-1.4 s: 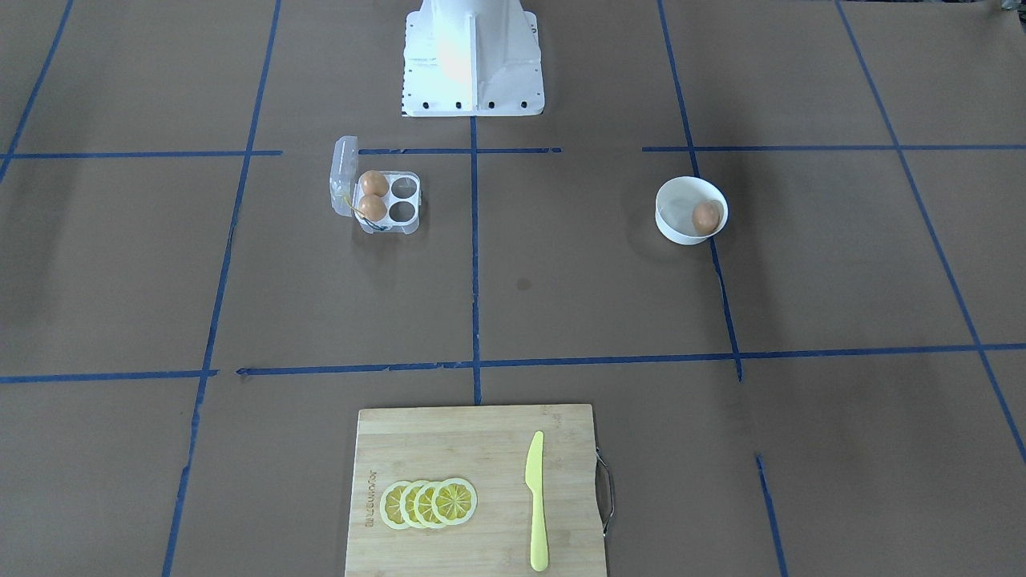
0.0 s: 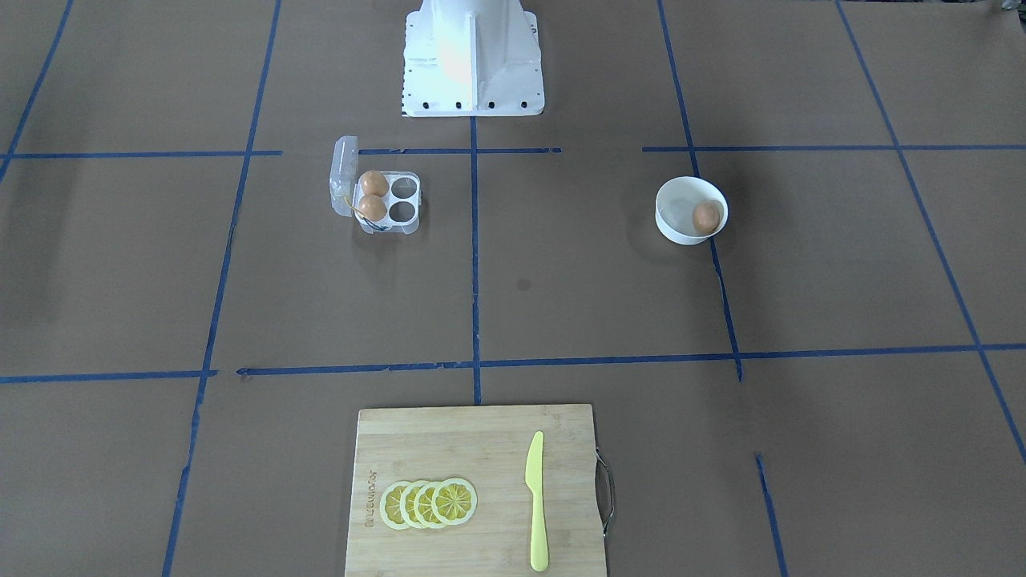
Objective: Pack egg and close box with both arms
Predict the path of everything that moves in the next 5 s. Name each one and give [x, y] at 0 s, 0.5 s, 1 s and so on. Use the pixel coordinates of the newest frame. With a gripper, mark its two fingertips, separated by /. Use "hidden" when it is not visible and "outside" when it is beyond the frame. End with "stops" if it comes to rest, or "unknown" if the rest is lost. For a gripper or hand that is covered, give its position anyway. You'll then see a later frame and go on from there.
robot's left gripper: outside outside [1018, 277]/[949, 239] [898, 247]/[839, 216] [756, 215]/[718, 198] [714, 208]/[685, 201] [725, 208]/[695, 202] [717, 207]/[686, 201] [712, 209]/[680, 203] [702, 214]/[667, 207] [701, 215]/[664, 207]

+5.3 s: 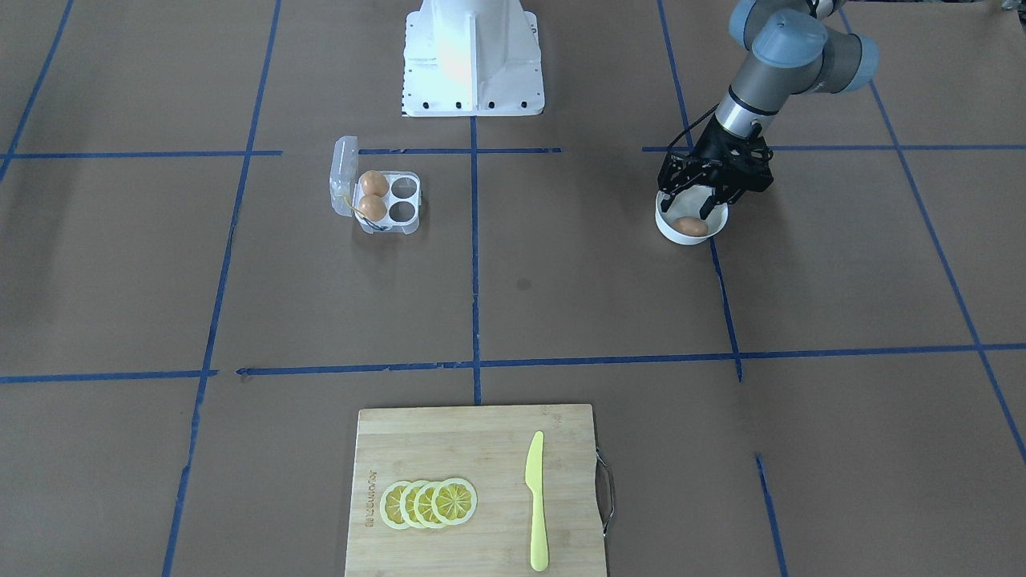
robot's left gripper: [699, 217]/[664, 210] [702, 218]/[666, 212] [704, 218]/[665, 212] [706, 220]/[666, 214] [704, 227]/[664, 222] [705, 232]/[666, 228] stops

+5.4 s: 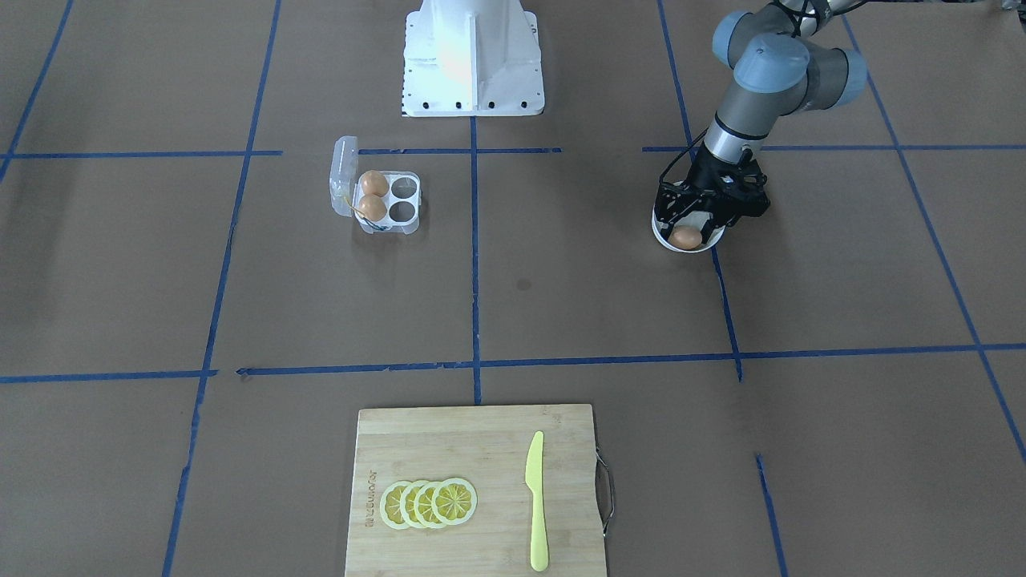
brown egg: [685, 237] [681, 233] [677, 228] [645, 219] [588, 203] [508, 192] [439, 179] [399, 170] [394, 169] [393, 172] [397, 178]
robot's left gripper: [700, 241]/[664, 238] [696, 240]/[662, 236] [692, 233]/[658, 228] [676, 213]/[641, 204] [612, 211]/[580, 193] [503, 183]/[476, 160] [430, 177]/[403, 154] [408, 181]/[380, 160] stops

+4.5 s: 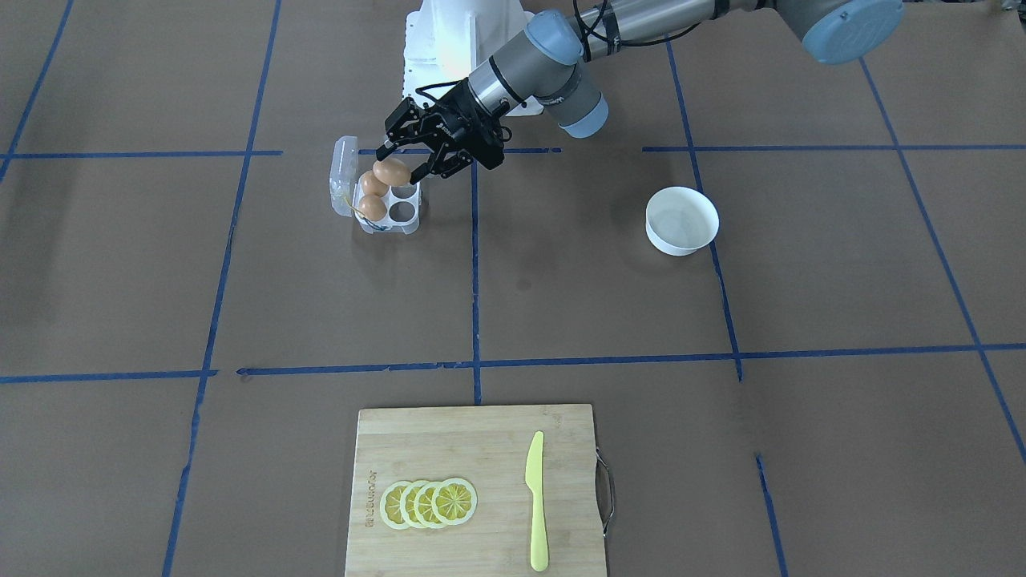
robot's left gripper: [408, 180]/[379, 159] [412, 181]/[379, 157] [429, 179]/[392, 149] [510, 209]/[464, 179] [707, 269]/[649, 242] [991, 286]/[914, 256] outside outside outside outside outside
robot's right gripper: outside outside outside outside outside outside outside outside [59, 229]/[16, 238] [195, 220]/[195, 220] [312, 199]/[312, 199]

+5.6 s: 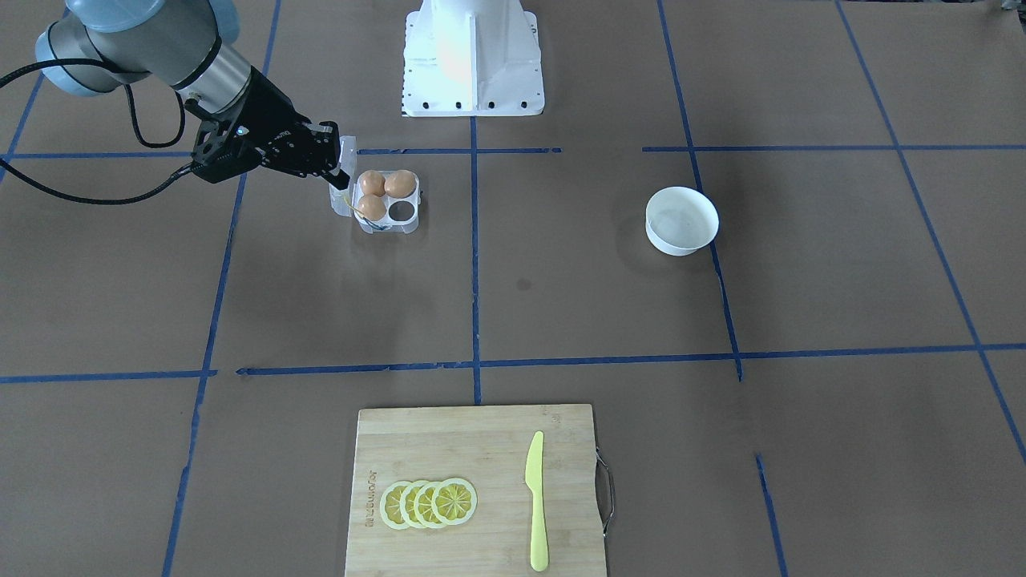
robot's right gripper: [348, 186]/[348, 186] [328, 192]/[328, 192] [316, 198]/[316, 198] [338, 195]/[338, 195] [351, 193]/[351, 193] [304, 211]/[304, 211] [133, 245]/[133, 245] outside outside outside outside

